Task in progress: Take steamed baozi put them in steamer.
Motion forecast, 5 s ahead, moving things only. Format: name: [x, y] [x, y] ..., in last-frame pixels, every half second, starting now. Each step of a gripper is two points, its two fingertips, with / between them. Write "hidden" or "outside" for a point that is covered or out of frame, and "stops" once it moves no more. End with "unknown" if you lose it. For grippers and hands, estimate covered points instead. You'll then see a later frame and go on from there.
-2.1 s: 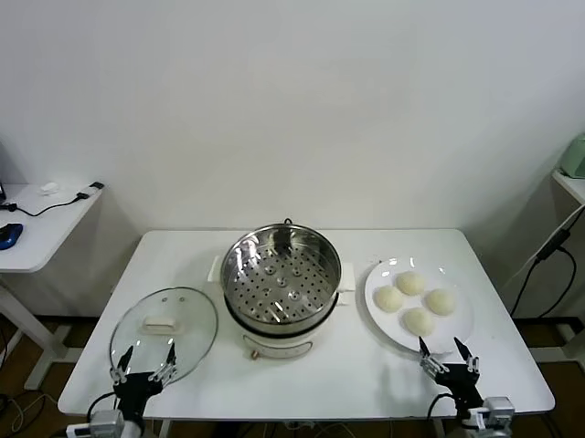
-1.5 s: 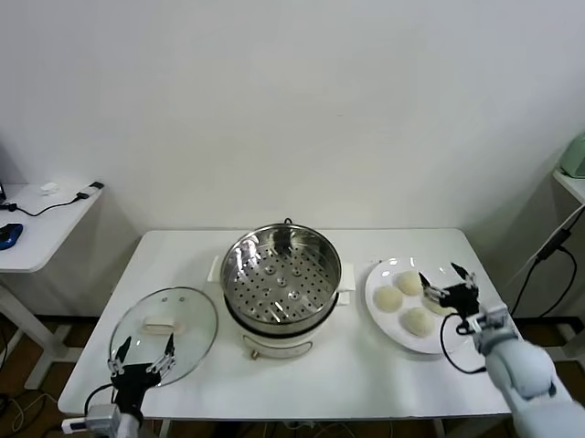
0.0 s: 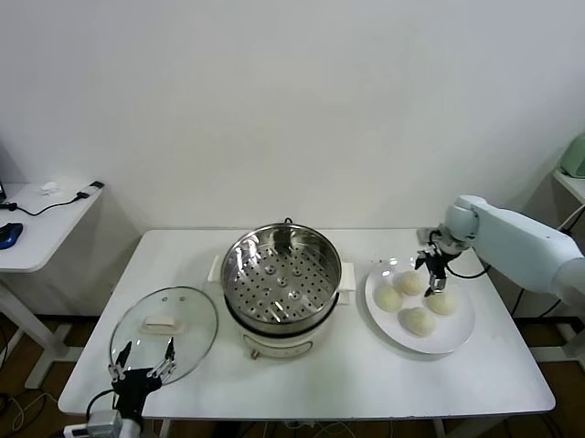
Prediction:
white baozi: [410, 283] [410, 283] [395, 254] [370, 230] [297, 244] [287, 259] stops
robot's left gripper: [131, 342]/[172, 338] [133, 342]/[173, 338] [134, 343]/[175, 339] [139, 340]/[181, 338] [140, 339]/[181, 336] [141, 336]/[182, 333] [141, 335]/[183, 333] [146, 334]/[187, 333] [142, 337]/[184, 336] [139, 342]/[181, 341] [139, 342]/[182, 341]
robot's right gripper: [415, 268]/[422, 296] [413, 271]/[417, 294] [410, 263]/[413, 280] [334, 209]/[346, 227] [286, 248]/[308, 257] [274, 253]/[294, 259] [270, 244]/[302, 254] [348, 206]/[374, 229] [402, 260]/[413, 290] [396, 283]/[401, 313] [394, 288]/[396, 309]

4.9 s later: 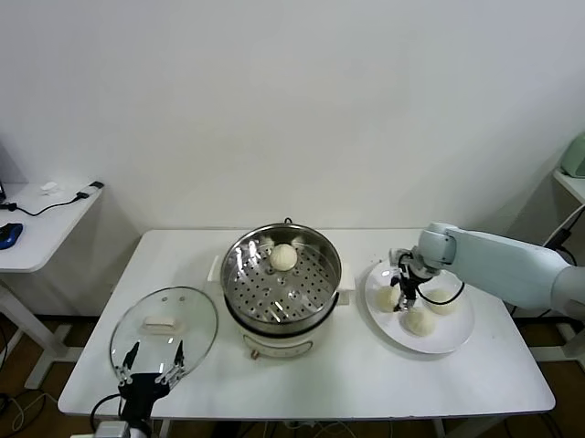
white baozi: [388, 298] [344, 273] [299, 247] [267, 244] [252, 275] [251, 278] stops
white baozi: [419, 321] [419, 321] [419, 321] [419, 321] [419, 321] [419, 321] [419, 321] [419, 321] [419, 321] [418, 320] [383, 306]
robot's right gripper: [394, 288]/[396, 310] [393, 261]/[394, 280] [316, 208]/[316, 231] [268, 247]/[269, 270] [259, 266]/[259, 288] [266, 254]/[267, 287] [354, 226]/[361, 259] [425, 280]/[433, 313] [427, 302]/[434, 334] [420, 309]/[424, 335] [412, 277]/[418, 301]

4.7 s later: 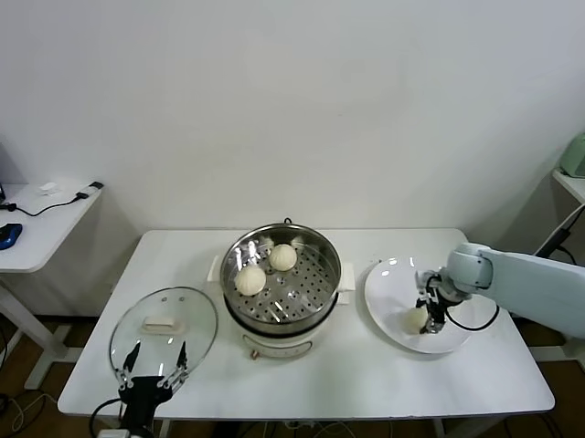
white baozi: [418, 319] [360, 297] [303, 274] [281, 304] [275, 308] stops
white baozi: hidden hidden [441, 301] [441, 301] [441, 301] [441, 301] [441, 301] [441, 301] [440, 300] [425, 280] [388, 233]
robot's right gripper: [420, 307]/[423, 332] [383, 241]/[393, 264] [283, 260]/[310, 274] [268, 304]/[296, 308] [258, 302]/[295, 306] [320, 233]/[354, 253] [431, 246]/[448, 278] [451, 278]/[461, 308] [444, 288]/[450, 316] [443, 284]/[447, 305] [382, 222]/[385, 244]

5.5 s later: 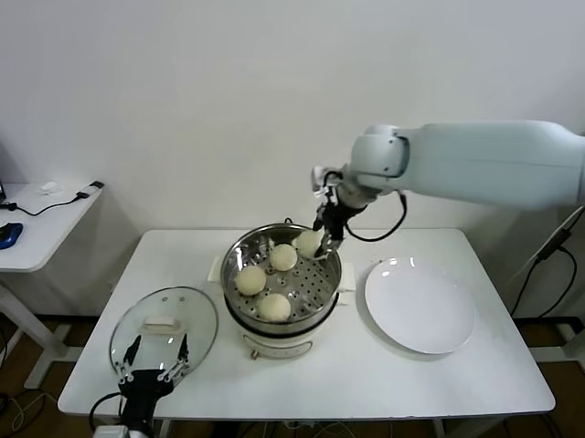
white baozi: [309, 243] [309, 256] [308, 270] [308, 278] stops
robot's left gripper: [140, 336]/[185, 334] [141, 336]/[186, 335] [141, 336]/[185, 334] [138, 329]/[183, 326] [131, 310]/[176, 308] [126, 307]/[171, 308] [104, 306]/[150, 310] [131, 319]/[154, 334] [143, 316]/[155, 333] [145, 305]/[156, 323] [151, 309]/[156, 317]
robot's right gripper: [315, 238]/[318, 262] [314, 267]/[316, 291] [312, 262]/[314, 294] [317, 203]/[311, 235] [374, 175]/[351, 198] [426, 234]/[396, 246] [442, 293]/[409, 296] [443, 317]/[409, 318] stops

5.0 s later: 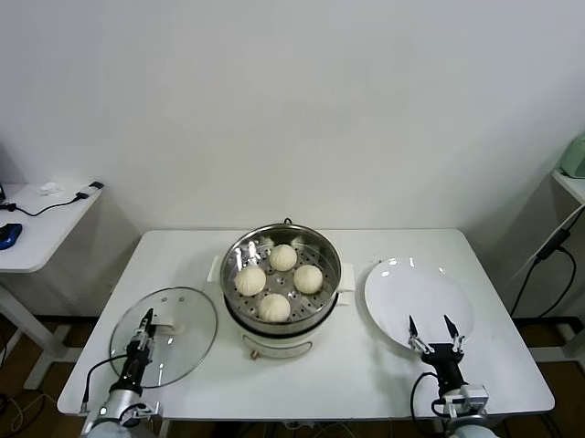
glass lid with white handle: [164, 336] [167, 316] [170, 296] [184, 279] [240, 274] [284, 270] [283, 273] stops
robot's left gripper: [151, 309]/[156, 317] [151, 314]/[152, 316] [118, 283]/[120, 285] [170, 248]/[171, 251] [231, 240]/[232, 242] [272, 239]/[273, 242] [273, 242]/[273, 244] [274, 245]/[274, 247] [275, 244]/[276, 250] [267, 241]/[281, 264] [191, 249]/[231, 265]
robot's right gripper: [443, 319]/[408, 319] [446, 316]/[410, 317] [452, 314]/[416, 315] [451, 311]/[414, 313] [450, 317]/[414, 318] [460, 320]/[423, 320] [463, 320]/[425, 319] [463, 319]/[425, 319] [462, 318]/[424, 317] [458, 317]/[420, 317] [457, 316]/[420, 315]

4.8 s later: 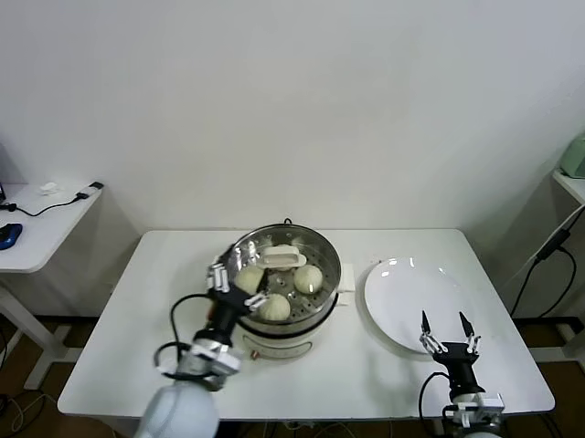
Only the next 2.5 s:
robot's left gripper: [238, 245]/[271, 269] [148, 270]/[190, 275] [150, 304]/[189, 304] [158, 314]/[197, 314] [163, 316]/[202, 317] [167, 317]/[205, 318]

